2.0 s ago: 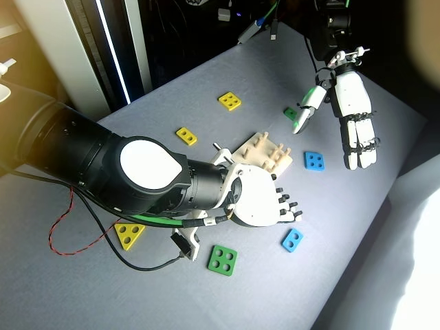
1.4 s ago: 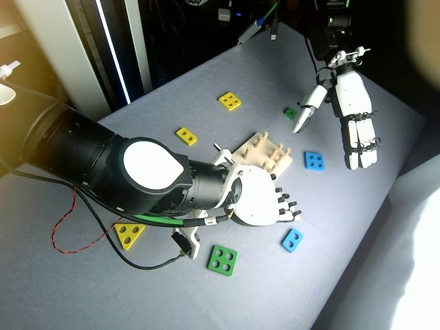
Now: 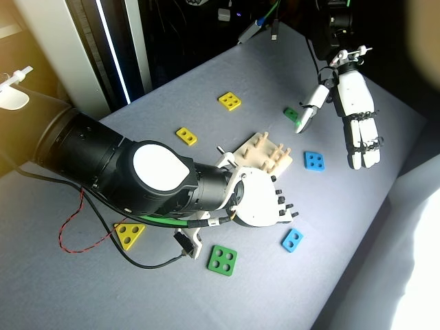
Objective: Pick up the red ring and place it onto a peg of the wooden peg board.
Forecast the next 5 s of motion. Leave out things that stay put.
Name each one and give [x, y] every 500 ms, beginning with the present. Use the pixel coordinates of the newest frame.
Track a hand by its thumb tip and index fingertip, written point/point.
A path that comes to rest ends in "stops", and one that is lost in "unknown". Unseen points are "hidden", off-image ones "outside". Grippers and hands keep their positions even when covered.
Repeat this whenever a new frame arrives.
left robot hand: [248, 190]/[263, 192] [245, 190]/[260, 191] [246, 173]/[261, 173] [247, 151]/[263, 151] [249, 135]/[264, 133] [247, 137]/[262, 135] [245, 139]/[260, 138] [245, 141]/[259, 139] [245, 143]/[260, 140] [245, 144]/[260, 142] [247, 139]/[275, 122]

